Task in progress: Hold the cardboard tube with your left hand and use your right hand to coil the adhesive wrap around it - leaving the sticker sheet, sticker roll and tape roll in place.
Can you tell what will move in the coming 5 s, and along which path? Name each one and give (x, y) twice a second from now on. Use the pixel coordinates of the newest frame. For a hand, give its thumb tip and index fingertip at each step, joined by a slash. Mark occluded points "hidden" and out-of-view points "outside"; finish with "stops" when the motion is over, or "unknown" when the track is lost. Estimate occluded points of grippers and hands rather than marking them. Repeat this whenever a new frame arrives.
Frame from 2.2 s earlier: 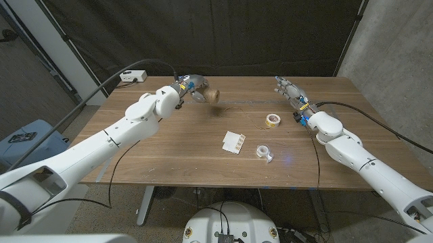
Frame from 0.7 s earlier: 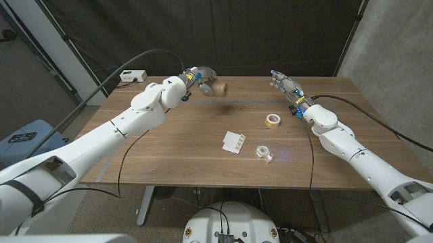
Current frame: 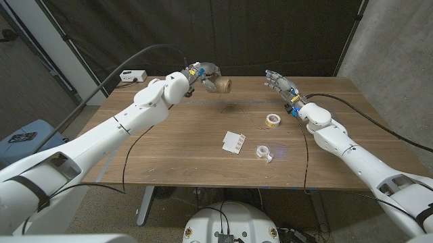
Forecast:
brown twine spool: (222, 86) (224, 83) (225, 80) (226, 77) (228, 74) (230, 72) (231, 70) (232, 69) stops
left hand: (215, 90)/(220, 78) (217, 88)/(222, 75) (218, 85)/(223, 73) (220, 83)/(224, 70) (222, 80)/(226, 67) (225, 78)/(228, 65) (226, 76)/(229, 63) (227, 75)/(229, 62) (228, 74)/(229, 60) stops
right hand: (270, 78)/(267, 72) (263, 80)/(258, 74) (257, 83)/(252, 77) (253, 85)/(247, 80) (249, 88)/(243, 82) (247, 90)/(241, 84) (244, 91)/(238, 86) (241, 92)/(235, 87) (237, 94)/(231, 88) stops

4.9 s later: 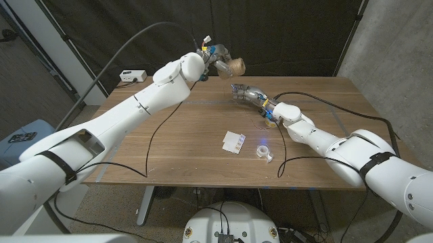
right hand: (237, 92)/(232, 85) (236, 92)/(231, 85) (231, 93)/(225, 86) (228, 94)/(222, 88) (226, 95)/(219, 90) (225, 95)/(218, 92) (225, 95)/(219, 93) (223, 95)/(216, 92) stops

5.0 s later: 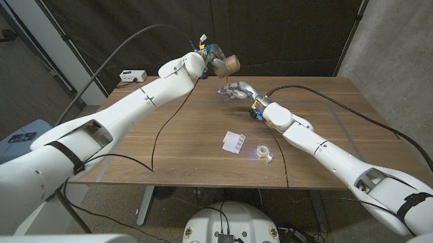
brown twine spool: (228, 66) (227, 67) (225, 68) (225, 68) (226, 70) (226, 70) (227, 71) (229, 73) (231, 75) (234, 77) (236, 80)
left hand: (225, 69)/(225, 59) (224, 69)/(223, 59) (223, 70)/(222, 60) (223, 70)/(222, 61) (224, 71)/(222, 62) (224, 72)/(223, 63) (225, 72)/(223, 63) (227, 75)/(226, 65) (230, 78)/(229, 67) (232, 81)/(233, 70) (234, 83)/(236, 72)
right hand: (221, 92)/(218, 91) (222, 90)/(220, 90) (223, 88)/(221, 88) (226, 87)/(224, 86) (227, 85)/(225, 84) (227, 84)/(225, 83) (226, 84)/(223, 84) (226, 78)/(223, 78) (225, 73)/(223, 73) (225, 67)/(222, 68) (224, 61)/(221, 62)

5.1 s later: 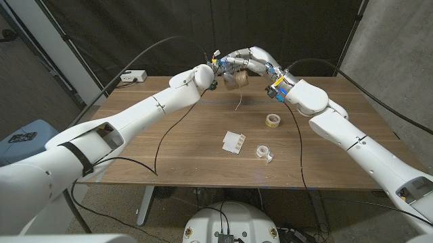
brown twine spool: (237, 80) (240, 83) (244, 85) (247, 88) (248, 90) (250, 92) (252, 95) (254, 97) (256, 98) (258, 99) (260, 99)
left hand: (235, 84)/(236, 72) (237, 86)/(239, 75) (241, 89)/(243, 77) (244, 92)/(246, 80) (245, 93)/(248, 82) (246, 96)/(249, 84) (248, 99)/(251, 86) (249, 101)/(252, 88) (250, 103)/(253, 89) stops
right hand: (223, 60)/(221, 61) (224, 55)/(221, 56) (225, 52)/(222, 53) (226, 49)/(223, 49) (228, 45)/(225, 45) (231, 38)/(228, 39) (236, 35)/(233, 35) (241, 34)/(238, 34) (246, 34)/(244, 34) (250, 35)/(248, 35) (252, 36)/(250, 37)

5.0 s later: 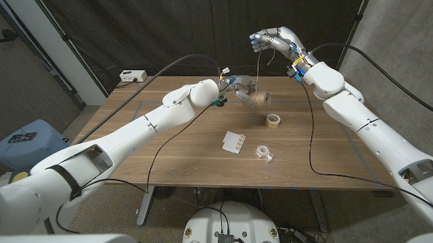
brown twine spool: (260, 99) (261, 100) (261, 101) (260, 101) (258, 99) (257, 99) (256, 98) (255, 98) (251, 96) (247, 93) (244, 90)
left hand: (253, 105)/(256, 90) (254, 105)/(258, 90) (254, 106)/(258, 90) (252, 105)/(256, 90) (250, 104)/(255, 90) (248, 103)/(254, 88) (248, 103)/(254, 88) (247, 103)/(252, 87) (243, 101)/(248, 86) (239, 99)/(244, 83) (236, 96)/(240, 80)
right hand: (252, 36)/(250, 37) (255, 39)/(252, 39) (259, 41)/(257, 41) (263, 46)/(260, 45) (265, 50)/(262, 50) (266, 54)/(263, 53) (267, 57)/(265, 57) (268, 62)/(266, 62) (267, 67)/(265, 66) (264, 72)/(261, 71) (259, 76)/(256, 76)

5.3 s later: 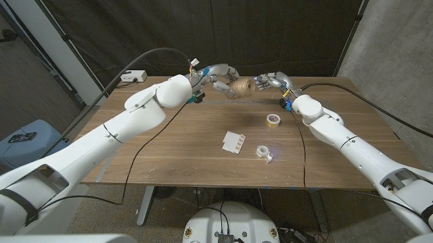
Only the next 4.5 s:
brown twine spool: (242, 88) (237, 86) (235, 84) (235, 82) (235, 79) (234, 77) stops
left hand: (234, 95)/(238, 78) (230, 92)/(235, 76) (229, 91)/(233, 75) (228, 89)/(233, 73) (227, 87)/(232, 70) (227, 85)/(231, 68) (227, 84)/(231, 67) stops
right hand: (256, 79)/(254, 79) (254, 83)/(251, 83) (252, 86)/(249, 86) (251, 89)/(248, 89) (250, 92)/(247, 92) (249, 95)/(246, 95) (246, 97)/(243, 96) (243, 98)/(240, 97) (244, 100)/(237, 99) (242, 103)/(234, 101)

